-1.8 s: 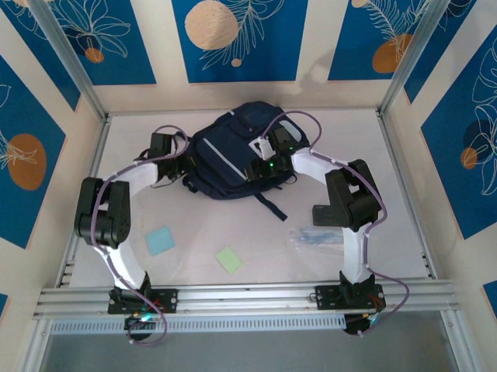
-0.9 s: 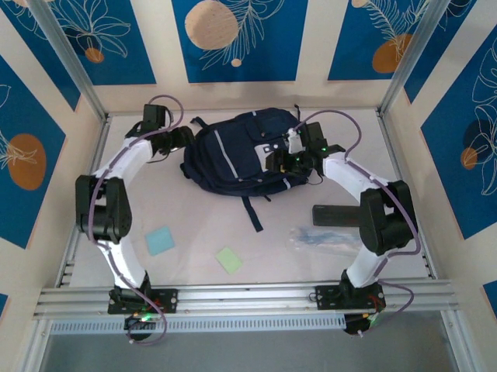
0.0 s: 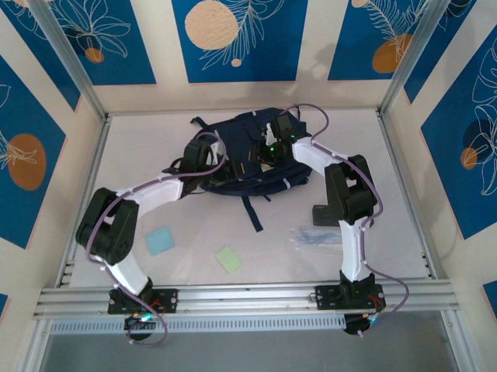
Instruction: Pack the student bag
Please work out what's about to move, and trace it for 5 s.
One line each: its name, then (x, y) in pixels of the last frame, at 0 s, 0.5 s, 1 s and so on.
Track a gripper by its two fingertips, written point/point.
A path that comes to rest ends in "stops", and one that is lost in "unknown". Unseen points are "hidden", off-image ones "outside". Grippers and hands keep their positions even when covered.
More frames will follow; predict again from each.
navy blue backpack: (245, 153) (246, 152) (246, 150) (252, 154) (256, 160) (256, 162) (256, 162) (256, 162) (256, 161) stops
robot's left gripper: (232, 175)/(243, 171) (226, 171)/(236, 164) (222, 169)/(232, 162) (222, 166)/(231, 159) (222, 163)/(231, 156) (222, 166)/(232, 160) (248, 176)/(261, 175) (254, 186)/(268, 190) (253, 184)/(264, 188) (246, 180)/(253, 181) (234, 175)/(243, 176)
robot's right gripper: (252, 159)/(260, 161) (252, 179)/(261, 176) (253, 175)/(254, 175) (253, 177)/(254, 177) (245, 193)/(250, 187) (267, 179)/(281, 176) (309, 174)/(330, 182) (302, 174)/(318, 185) (302, 173)/(316, 184) stops

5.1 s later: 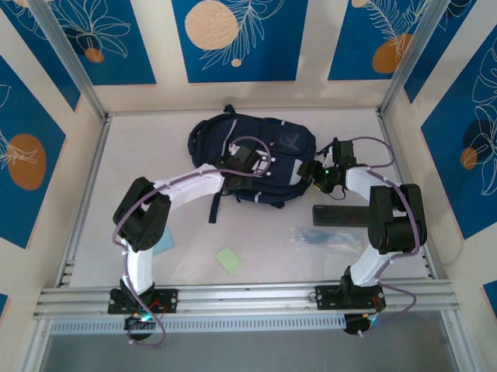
robot's left gripper: (233, 176)/(246, 177) (233, 185)/(243, 186) (228, 188)/(239, 189) (232, 180)/(243, 182) (237, 186)/(252, 186) (243, 183)/(255, 178) (232, 185)/(241, 181) (234, 182)/(241, 181) (219, 177)/(231, 177) (230, 176)/(239, 176) (233, 187)/(239, 188)
robot's right gripper: (299, 174)/(312, 183) (299, 174)/(312, 183) (299, 174)/(312, 183) (298, 174)/(312, 183) (298, 174)/(312, 183) (299, 173)/(312, 182) (302, 171)/(315, 179) (304, 171)/(317, 179) (274, 161)/(288, 164) (273, 164)/(288, 168) (277, 163)/(292, 167)

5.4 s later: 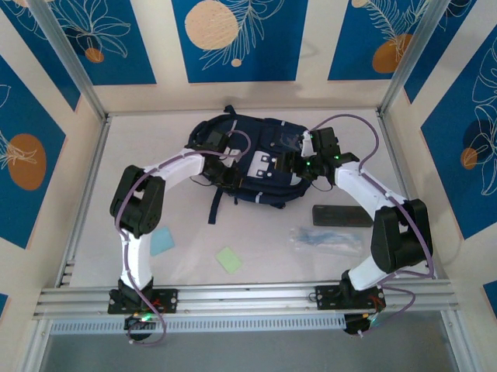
navy blue backpack: (252, 159) (252, 159) (256, 160) (256, 155) (256, 150) (257, 148) (259, 149) (261, 149) (262, 148) (263, 148) (267, 149)
robot's left gripper: (236, 185)/(239, 185) (240, 186)/(240, 186) (251, 185)/(251, 185) (234, 184)/(234, 184) (230, 185)/(231, 185) (251, 174)/(251, 174) (253, 177)/(253, 177) (245, 181)/(245, 181) (249, 185)/(249, 185) (248, 190)/(253, 191) (246, 188)/(246, 188)
robot's right gripper: (278, 165)/(294, 169) (272, 177)/(287, 184) (262, 184)/(275, 200) (276, 180)/(281, 186) (294, 158)/(302, 166) (275, 163)/(288, 179) (261, 171)/(264, 178) (269, 174)/(270, 174) (271, 175)/(271, 176) stops

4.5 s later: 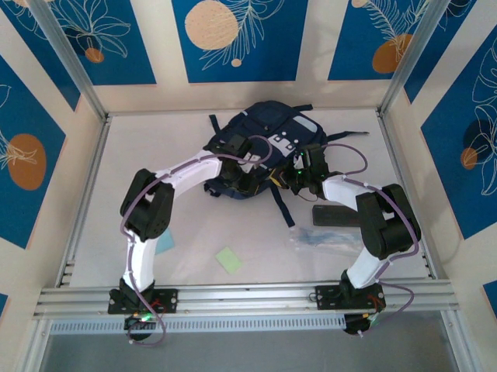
robot's left gripper: (248, 190)/(253, 191) (246, 188)/(246, 188) (224, 179)/(224, 179) (256, 183)/(256, 183) (270, 171)/(270, 171) (268, 181)/(269, 181) (245, 186)/(245, 186) (213, 167)/(213, 167) (204, 157)/(209, 158) (203, 156)/(229, 157) (222, 163)/(247, 168)
robot's right gripper: (272, 176)/(272, 176) (275, 176)/(275, 176) (290, 167)/(290, 168) (296, 144)/(306, 157) (289, 176)/(300, 194) (280, 186)/(280, 186) (286, 182)/(286, 182) (286, 182)/(287, 183) (285, 180)/(286, 181) (311, 174)/(331, 193) (331, 201)/(345, 227)

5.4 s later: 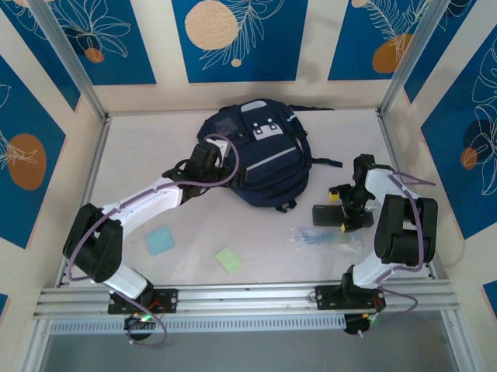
navy blue backpack: (257, 151) (257, 151) (257, 151) (256, 150) (254, 147) (252, 152) (251, 153) (247, 153) (241, 151) stops
black pencil case: (343, 215) (342, 202) (340, 191) (337, 189) (331, 186) (302, 173) (273, 161) hidden hidden hidden hidden
robot's left gripper: (216, 167)/(241, 172) (217, 168)/(243, 174) (245, 159)/(265, 171) (259, 163)/(275, 178) (267, 166)/(267, 166) (260, 140)/(260, 141) (262, 139)/(263, 139) (261, 136)/(261, 136) (256, 138)/(256, 138) (251, 135)/(252, 135) (250, 136)/(251, 136)
robot's right gripper: (333, 202)/(343, 227) (333, 207)/(340, 225) (331, 184)/(342, 198) (328, 185)/(342, 198) (323, 183)/(336, 195) (294, 172)/(307, 184) (258, 148)/(269, 160) (255, 150)/(260, 158) (245, 142)/(249, 150) (246, 144)/(253, 156) (276, 169)/(294, 181)

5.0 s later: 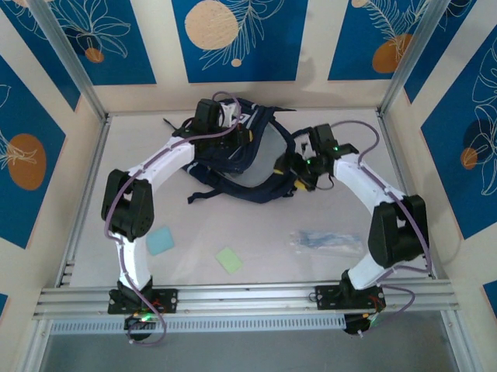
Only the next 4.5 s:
clear plastic pack of blue pens: (327, 243) (327, 243) (323, 229) (320, 216) (317, 205) hidden hidden hidden (255, 150) (253, 151)
robot's left gripper: (250, 136)/(251, 136) (250, 139)/(250, 139) (249, 141)/(249, 140) (248, 141)/(249, 141) (248, 141)/(249, 141) (249, 132)/(249, 132) (249, 132)/(249, 132) (248, 125)/(248, 125) (250, 126)/(250, 125) (256, 130)/(256, 130)
robot's right gripper: (276, 171)/(295, 183) (301, 231)/(319, 249) (308, 239)/(318, 259) (309, 244)/(310, 245) (301, 194)/(302, 194) (266, 174)/(266, 174) (235, 159)/(235, 160) (241, 158)/(241, 158) (243, 160)/(261, 168) (241, 161)/(250, 168)

